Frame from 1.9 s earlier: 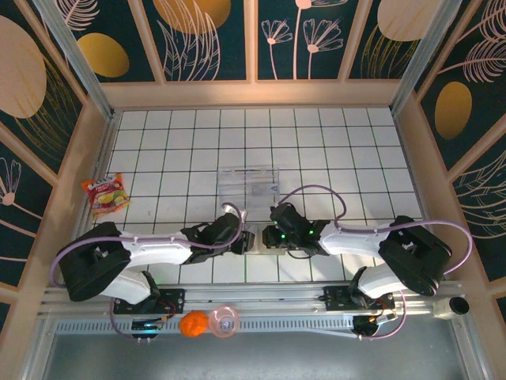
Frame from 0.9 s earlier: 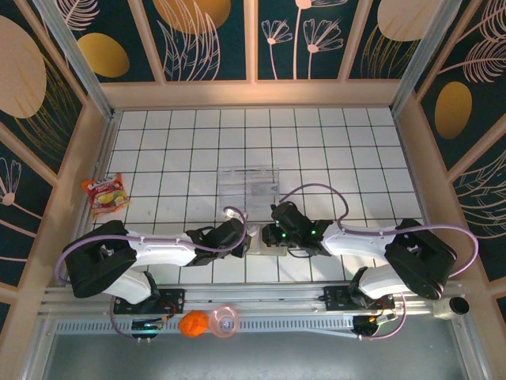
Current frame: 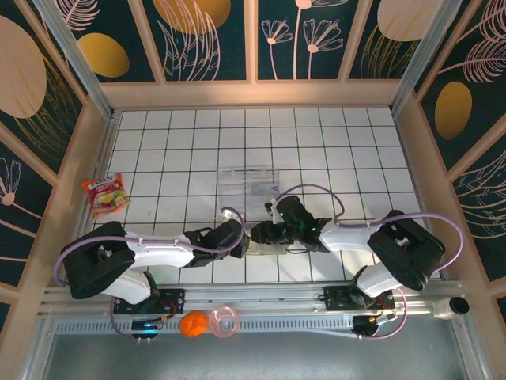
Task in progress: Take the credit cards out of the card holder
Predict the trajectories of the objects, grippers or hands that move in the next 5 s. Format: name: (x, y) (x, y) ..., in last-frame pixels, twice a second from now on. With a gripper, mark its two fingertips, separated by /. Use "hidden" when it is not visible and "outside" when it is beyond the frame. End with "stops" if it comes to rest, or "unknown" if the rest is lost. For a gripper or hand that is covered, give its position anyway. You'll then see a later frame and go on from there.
robot's left gripper: (239, 235)/(247, 236) (235, 235)/(246, 237) (232, 236)/(245, 238) (226, 223)/(239, 223) (223, 229)/(231, 230) (230, 238)/(236, 238) (232, 238)/(237, 239) (231, 239)/(238, 239) (230, 237)/(237, 237) (239, 230)/(244, 230) (247, 233)/(247, 234)
robot's right gripper: (248, 233)/(255, 232) (247, 233)/(252, 233) (245, 234)/(251, 234) (243, 234)/(250, 234) (244, 235)/(252, 235) (244, 235)/(251, 235) (243, 237)/(251, 237) (241, 238)/(250, 237) (247, 236)/(257, 235) (252, 229)/(260, 228) (257, 227)/(263, 226)

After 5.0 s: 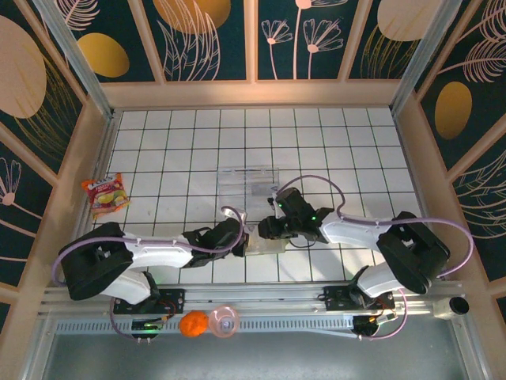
white patterned credit card: (255, 238) (255, 238) (259, 235) (269, 224) (263, 205) (253, 209) (248, 211) hidden hidden hidden hidden
robot's left gripper: (247, 233)/(247, 233) (247, 234)/(247, 234) (248, 235)/(250, 235) (245, 231)/(254, 232) (244, 207)/(250, 210) (244, 208)/(246, 210) (251, 204)/(251, 204) (275, 176)/(275, 176) (264, 189)/(264, 189) (267, 182)/(267, 183) (266, 183)/(266, 183)
robot's right gripper: (257, 227)/(263, 226) (258, 232)/(263, 231) (261, 230)/(261, 230) (275, 217)/(275, 217) (267, 203)/(267, 203) (256, 207)/(256, 207) (265, 203)/(267, 201) (302, 195)/(305, 195) (307, 197)/(310, 197) (310, 195)/(313, 196) (311, 194)/(314, 194)

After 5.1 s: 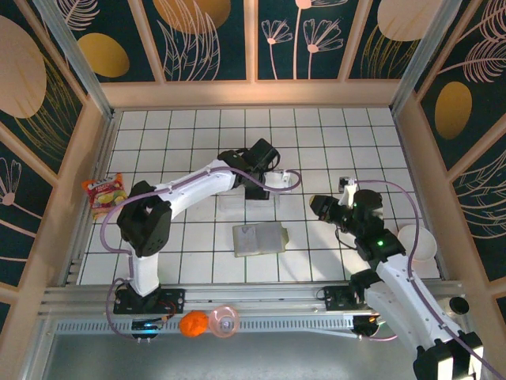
robot's left gripper: (267, 185)/(267, 185) (266, 184)/(266, 185) (267, 172)/(268, 180) (250, 125)/(269, 144) (206, 173)/(232, 176) (199, 201)/(212, 196) (215, 212)/(220, 211) (233, 233)/(233, 233) (248, 234)/(249, 234) (275, 232)/(279, 233) (261, 206)/(265, 207)
robot's right gripper: (311, 194)/(314, 194) (311, 193)/(314, 193) (310, 193)/(313, 194) (288, 209)/(297, 208) (246, 240)/(257, 233) (238, 240)/(248, 232) (244, 235)/(244, 235) (244, 234)/(244, 234) (247, 227)/(257, 223) (278, 224)/(287, 223) (268, 228)/(272, 227)

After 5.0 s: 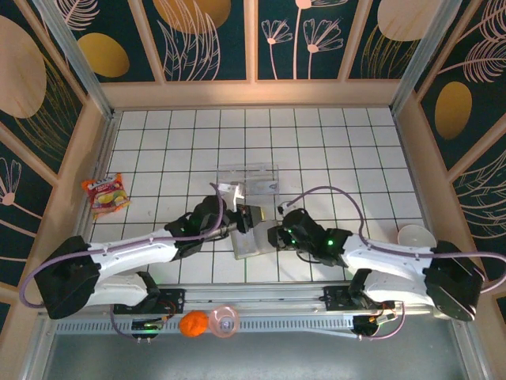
robot's left gripper: (259, 206)/(263, 206) (236, 234)/(242, 234) (237, 227)/(242, 227) (240, 233)/(240, 233) (240, 233)/(240, 233) (240, 233)/(240, 233) (240, 233)/(240, 233) (241, 234)/(241, 234) (237, 232)/(238, 232) (243, 222)/(245, 222) (241, 231)/(242, 231)
robot's right gripper: (267, 228)/(271, 227) (267, 235)/(270, 234) (260, 230)/(266, 229) (255, 227)/(259, 227) (253, 226)/(256, 226) (253, 228)/(256, 228) (253, 228)/(253, 228) (261, 226)/(261, 226) (269, 227)/(269, 227) (260, 227)/(264, 227) (250, 227)/(256, 227)

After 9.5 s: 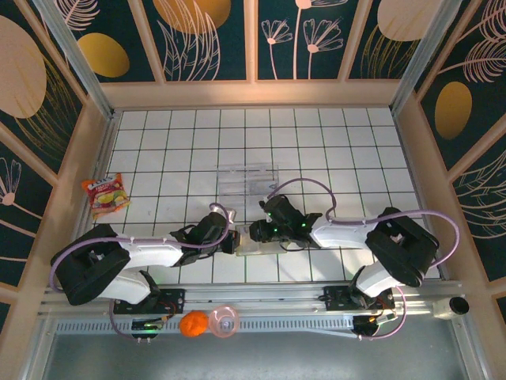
robot's left gripper: (239, 234)/(240, 234) (239, 234)/(240, 234) (239, 234)/(239, 234) (239, 233)/(240, 234) (239, 233)/(240, 233) (241, 228)/(244, 229) (249, 231)/(249, 231) stops
robot's right gripper: (249, 228)/(256, 227) (248, 229)/(255, 228) (246, 230)/(253, 228) (241, 236)/(248, 234) (247, 233)/(255, 231) (254, 219)/(260, 218) (256, 226)/(262, 224) (259, 229)/(264, 228) stops

